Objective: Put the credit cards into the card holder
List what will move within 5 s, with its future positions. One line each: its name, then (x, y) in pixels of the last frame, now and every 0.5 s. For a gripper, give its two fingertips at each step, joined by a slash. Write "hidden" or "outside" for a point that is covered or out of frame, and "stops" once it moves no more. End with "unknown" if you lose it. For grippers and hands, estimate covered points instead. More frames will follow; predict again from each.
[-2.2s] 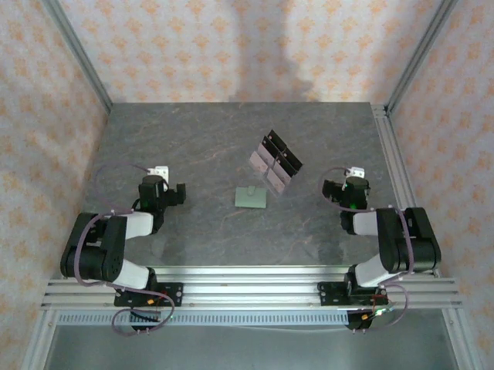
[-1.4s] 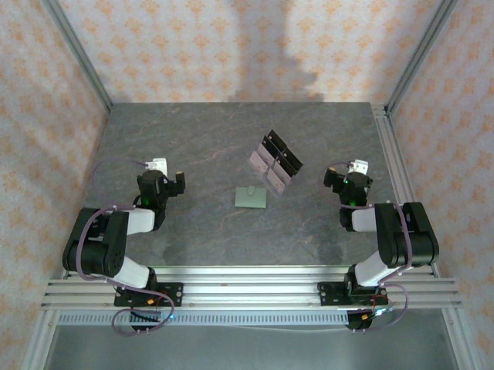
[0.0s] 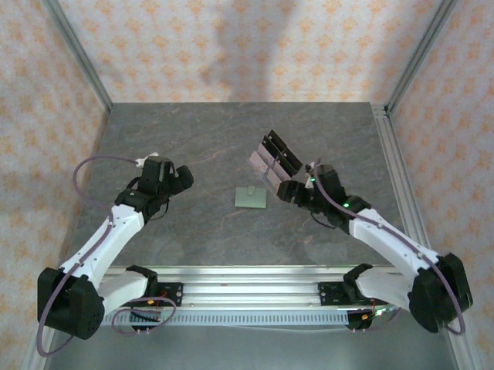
green card holder: (251, 197) (251, 197) (248, 198) (239, 199) (228, 198) (222, 198) (222, 198) (222, 198) (226, 199) (234, 198) (238, 194)
robot's left gripper: (159, 186)/(184, 174) (160, 189)/(185, 176) (160, 190)/(185, 176) (161, 188)/(186, 175) (161, 185)/(187, 171) (140, 188)/(164, 170) (142, 190)/(165, 172) (142, 191)/(165, 173) (142, 191)/(166, 173) (154, 197)/(177, 180) (189, 195)/(208, 179)
robot's right gripper: (280, 189)/(297, 195) (257, 199)/(273, 203) (250, 192)/(265, 197) (231, 199)/(246, 203) (218, 190)/(234, 189) (221, 194)/(234, 190) (220, 191)/(231, 187) (221, 195)/(230, 191) (225, 193)/(225, 192) (233, 188)/(234, 188) (240, 188)/(240, 188)

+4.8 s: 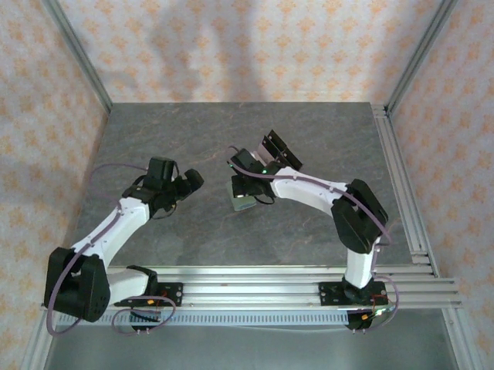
green card holder: (241, 194) (234, 193) (233, 195) (232, 194) (231, 193) (230, 194) (229, 195) (229, 196) (233, 202) (235, 207) (232, 210)
robot's left gripper: (177, 197)/(198, 181) (199, 190)/(214, 175) (212, 190)/(224, 177) (224, 183)/(224, 183) (220, 179)/(220, 179) (219, 178)/(219, 178) (219, 178)/(220, 178) (220, 177)/(220, 177) (207, 188)/(222, 179) (202, 193)/(219, 187) (203, 196)/(220, 190)
robot's right gripper: (242, 186)/(242, 186) (235, 185)/(236, 185) (234, 185)/(234, 185) (237, 186)/(237, 186) (248, 184)/(257, 185) (229, 186)/(242, 186) (231, 189)/(235, 188) (248, 188)/(248, 188) (246, 188)/(247, 188) (243, 194)/(243, 194) (242, 191)/(242, 191)

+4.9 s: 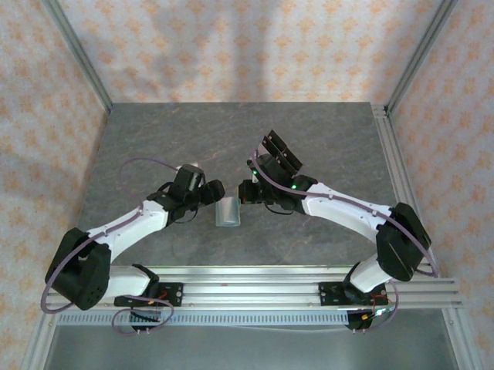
green card holder: (230, 210) (242, 211) (249, 215) stops
robot's left gripper: (203, 195)/(220, 189) (200, 199)/(217, 193) (200, 200)/(217, 195) (202, 200)/(220, 196) (202, 201)/(219, 197) (201, 200)/(219, 196) (202, 200)/(220, 196) (204, 204)/(222, 201) (210, 204)/(225, 201) (215, 201)/(232, 198) (216, 198)/(233, 194)
robot's right gripper: (241, 192)/(241, 192) (267, 211)/(267, 211) (265, 208)/(275, 209) (262, 210)/(276, 211) (260, 213)/(271, 213) (263, 206)/(263, 206) (255, 199)/(255, 199) (261, 205)/(261, 205) (269, 211)/(269, 211) stops

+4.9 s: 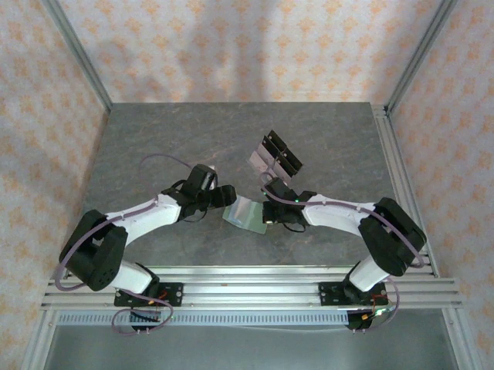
green card holder: (247, 214) (247, 214) (247, 214) (247, 214) (244, 213) (240, 213) (237, 216) (244, 219) (241, 221) (238, 222) (235, 223)
robot's left gripper: (216, 198)/(233, 195) (221, 199)/(233, 197) (225, 200)/(233, 198) (230, 198)/(233, 197) (233, 197)/(233, 197) (223, 191)/(223, 191) (223, 196)/(223, 196) (233, 198)/(233, 198) (221, 207)/(221, 207) (212, 211)/(219, 210) (199, 217)/(211, 214)
robot's right gripper: (270, 213)/(270, 213) (270, 214)/(270, 214) (270, 215)/(270, 215) (270, 215)/(270, 215) (270, 215)/(270, 215) (264, 215)/(274, 214) (257, 210)/(268, 210) (257, 212)/(267, 212) (261, 209)/(272, 209) (246, 212)/(257, 212) (245, 214)/(256, 215)

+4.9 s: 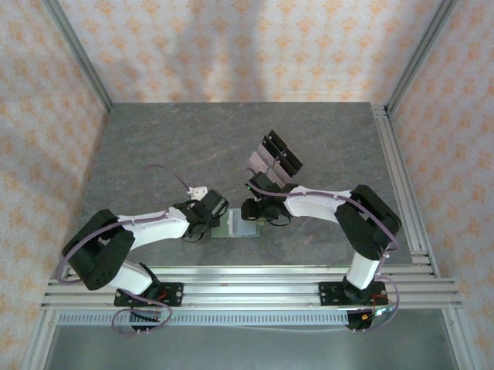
robot's left gripper: (199, 216)/(212, 214) (201, 215)/(213, 213) (201, 216)/(214, 213) (201, 216)/(214, 213) (199, 216)/(213, 213) (194, 219)/(207, 217) (189, 218)/(204, 214) (199, 221)/(214, 220) (204, 226)/(219, 227) (208, 225)/(223, 226) (210, 224)/(223, 226)
robot's right gripper: (246, 215)/(256, 215) (240, 212)/(250, 212) (240, 211)/(251, 211) (238, 212)/(249, 211) (235, 216)/(247, 216) (227, 217)/(239, 217) (221, 216)/(233, 217) (217, 215)/(228, 217) (216, 214)/(227, 217) (215, 214)/(226, 217) (218, 210)/(229, 213)

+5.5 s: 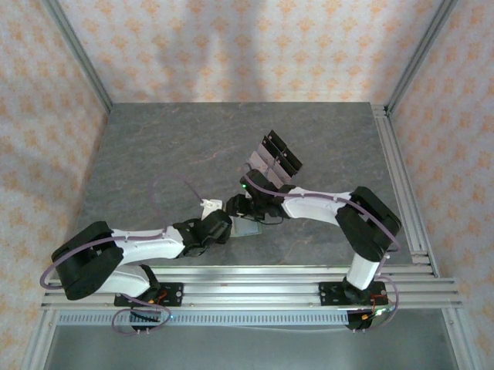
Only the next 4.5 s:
green card holder: (237, 222) (238, 222) (238, 222) (237, 222) (237, 222) (236, 222) (236, 222) (239, 222) (244, 221) (249, 221)
robot's left gripper: (212, 223)/(226, 225) (212, 223)/(225, 225) (212, 223)/(225, 225) (212, 223)/(225, 225) (209, 224)/(224, 226) (195, 218)/(213, 218) (190, 219)/(208, 218) (189, 222)/(208, 222) (198, 221)/(216, 222) (201, 221)/(219, 223)
robot's right gripper: (229, 211)/(241, 214) (236, 208)/(249, 210) (239, 213)/(253, 215) (237, 214)/(251, 216) (227, 213)/(240, 215) (215, 212)/(228, 215) (201, 210)/(214, 212) (222, 213)/(236, 213) (245, 217)/(260, 217) (265, 213)/(280, 214)

